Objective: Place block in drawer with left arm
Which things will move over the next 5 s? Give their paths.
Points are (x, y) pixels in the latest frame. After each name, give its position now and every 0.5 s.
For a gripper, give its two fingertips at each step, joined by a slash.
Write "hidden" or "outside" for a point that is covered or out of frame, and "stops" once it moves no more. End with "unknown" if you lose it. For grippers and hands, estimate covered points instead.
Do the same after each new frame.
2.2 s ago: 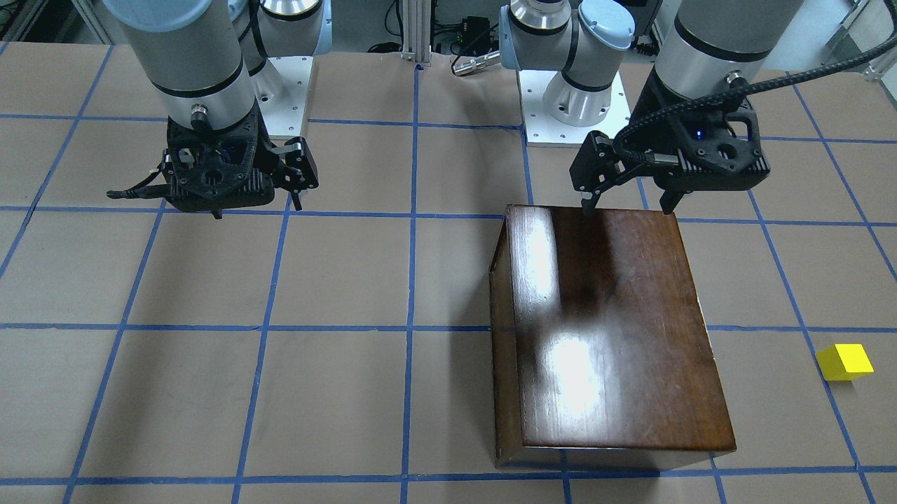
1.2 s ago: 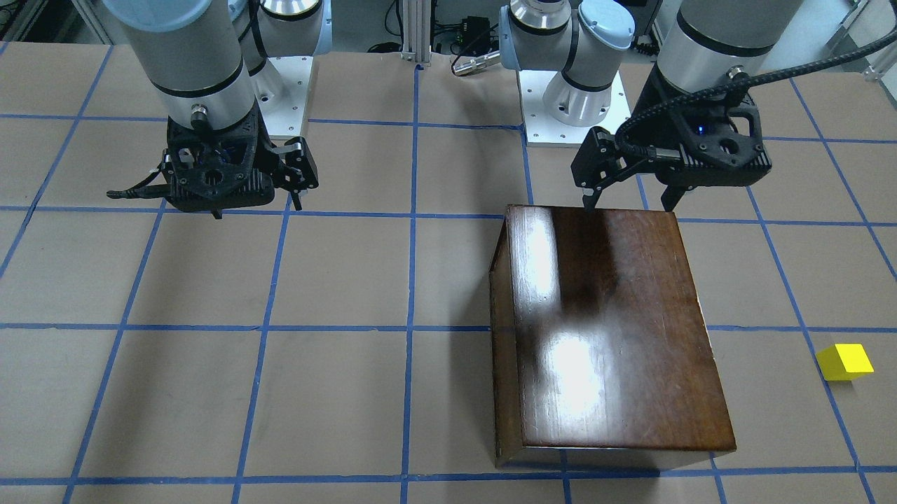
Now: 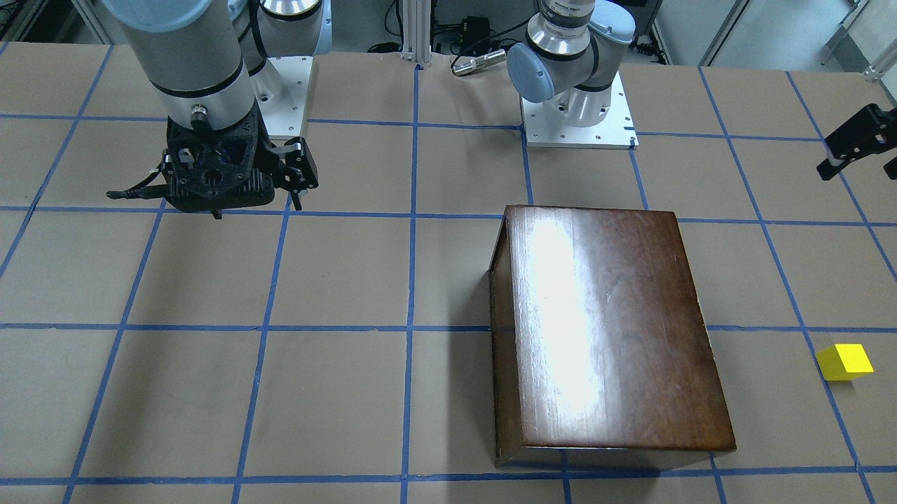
light wooden drawer with dark front: hidden hidden hidden hidden hidden hidden hidden (626, 339) (644, 339) (675, 339) (692, 339)
robot's left gripper: (882, 175)/(821, 176) outside/(840, 180) (878, 253)/(829, 250) (843, 305)/(801, 301) (797, 339)/(764, 323) (749, 351)/(718, 333) (723, 355)/(691, 337) (720, 357)/(689, 340) (744, 350)/(713, 336) (774, 340)/(744, 329) (800, 327)/(772, 319)

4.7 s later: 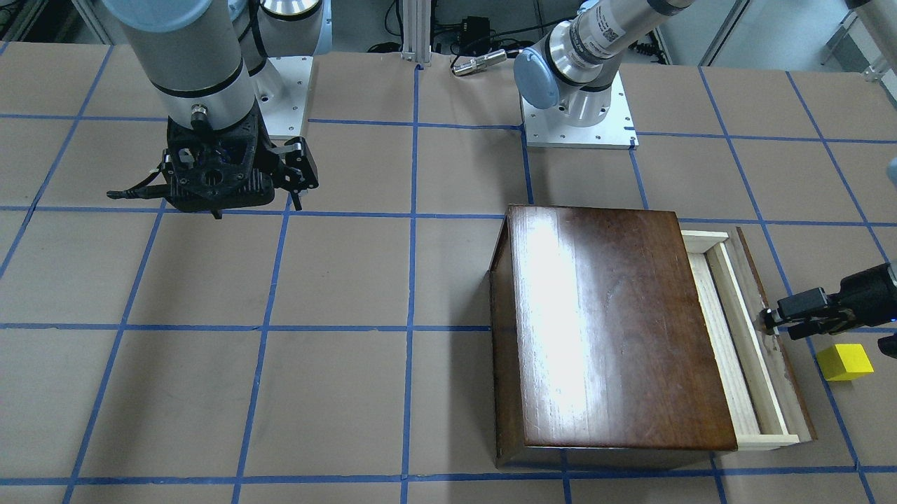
robot's left gripper: (786, 334)/(757, 325) (804, 325)/(776, 317) (832, 307)/(798, 298) (858, 240)/(816, 229) (851, 180)/(798, 171) (762, 179)/(699, 179) (669, 197)/(598, 199) (651, 204)/(579, 204) (653, 203)/(581, 203) (703, 203)/(630, 200) (813, 207)/(743, 201)

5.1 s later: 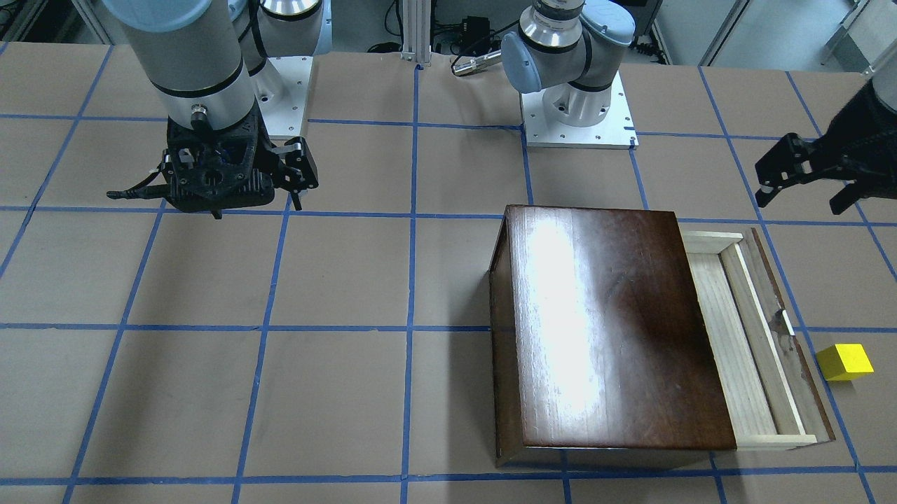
robot's left gripper: (830, 210)/(761, 203) (887, 249)/(821, 231) outside/(870, 267) outside/(886, 306) outside/(873, 321) (880, 385)/(855, 334) (864, 381)/(842, 332) (849, 380)/(829, 333) (847, 383)/(827, 336) (847, 382)/(827, 337) (844, 381)/(828, 345)

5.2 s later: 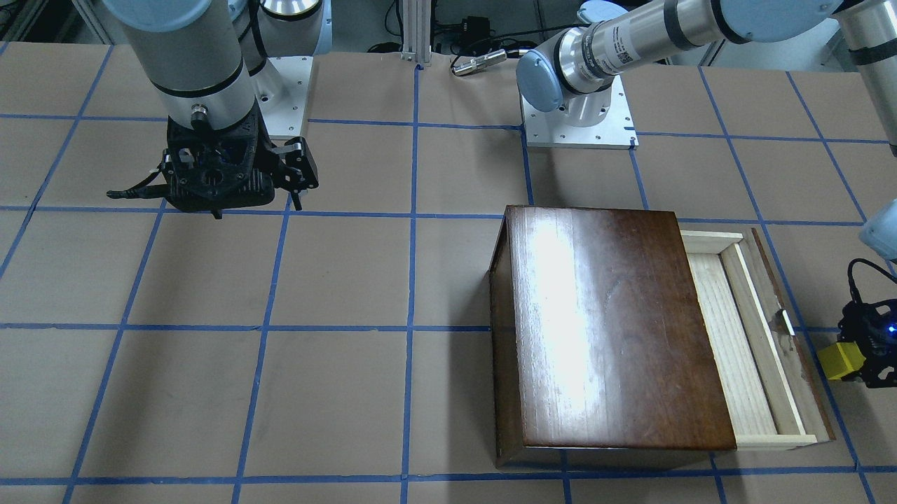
yellow block: (842, 361) (843, 361) (844, 361) (844, 361) (862, 329) (878, 297) (828, 299) (767, 315) (737, 326) (731, 332) (729, 335)
robot's left gripper: (844, 379)/(832, 352) (845, 380)/(833, 353) (846, 380)/(834, 353) (847, 380)/(835, 353) (864, 366)/(851, 338) (886, 318)/(871, 287) (833, 321)/(817, 288) (756, 339)/(744, 306) (733, 347)/(722, 314) (744, 348)/(724, 300) (765, 296)/(730, 241)

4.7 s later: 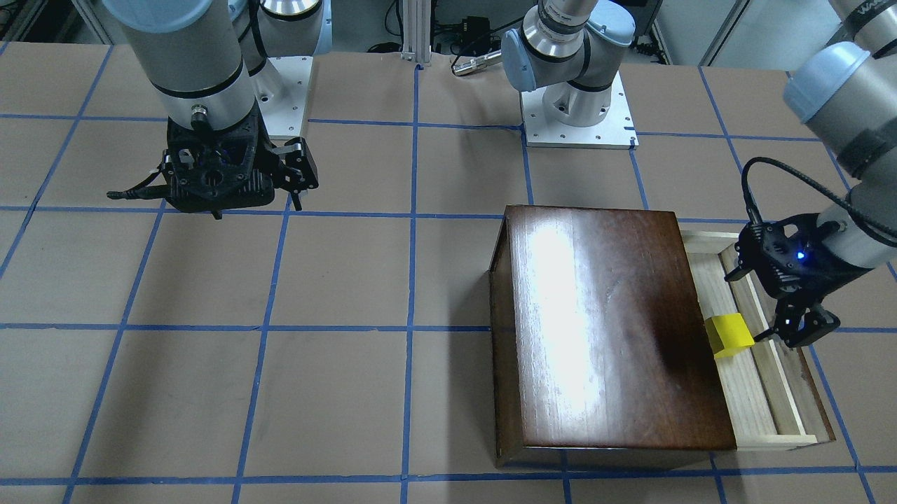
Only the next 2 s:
robot's left gripper: (755, 338)/(728, 283) (770, 262)/(730, 207) (775, 197)/(716, 154) (721, 192)/(654, 166) (633, 189)/(565, 181)

